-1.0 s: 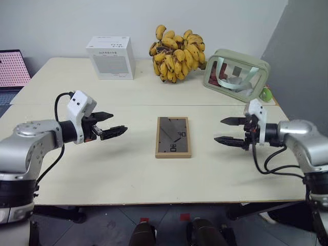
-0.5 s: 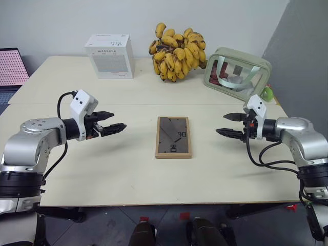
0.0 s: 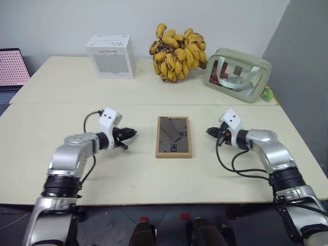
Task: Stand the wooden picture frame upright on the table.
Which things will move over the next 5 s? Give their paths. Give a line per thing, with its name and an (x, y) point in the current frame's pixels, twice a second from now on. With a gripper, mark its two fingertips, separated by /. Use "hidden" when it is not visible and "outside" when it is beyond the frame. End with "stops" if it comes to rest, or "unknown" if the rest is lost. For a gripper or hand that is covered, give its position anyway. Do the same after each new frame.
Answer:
wooden picture frame: (173, 137) (173, 137) (165, 139) (164, 139) (165, 125) (159, 114) (157, 111) (159, 117) (166, 123) (172, 127) (171, 124)
left gripper: (137, 132)/(135, 133) (152, 141)/(150, 142) (172, 146)/(167, 148) (161, 143)/(158, 145) (159, 130)/(157, 132) (153, 120)/(151, 123) (151, 117)/(149, 119) (152, 121)/(150, 124) (158, 126)/(156, 128) (163, 129)/(161, 132) (157, 126)/(158, 129)
right gripper: (207, 130)/(206, 132) (191, 135)/(191, 136) (180, 135)/(180, 136) (185, 132)/(185, 134) (191, 119)/(189, 122) (179, 98)/(170, 110) (164, 100)/(153, 119) (192, 106)/(182, 128) (202, 104)/(196, 127) (183, 111)/(183, 127) (180, 116)/(181, 123)

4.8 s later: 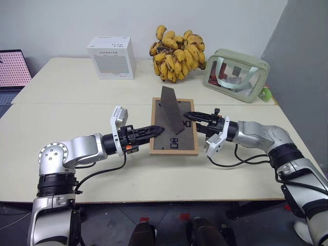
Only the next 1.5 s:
wooden picture frame: (174, 126) (168, 121) (161, 116) (160, 115)
left gripper: (165, 129)/(162, 131) (146, 122)/(151, 127) (126, 115)/(139, 123) (118, 115)/(134, 125)
right gripper: (183, 114)/(184, 122) (176, 119)/(176, 124) (170, 123)/(168, 125) (166, 126)/(164, 128)

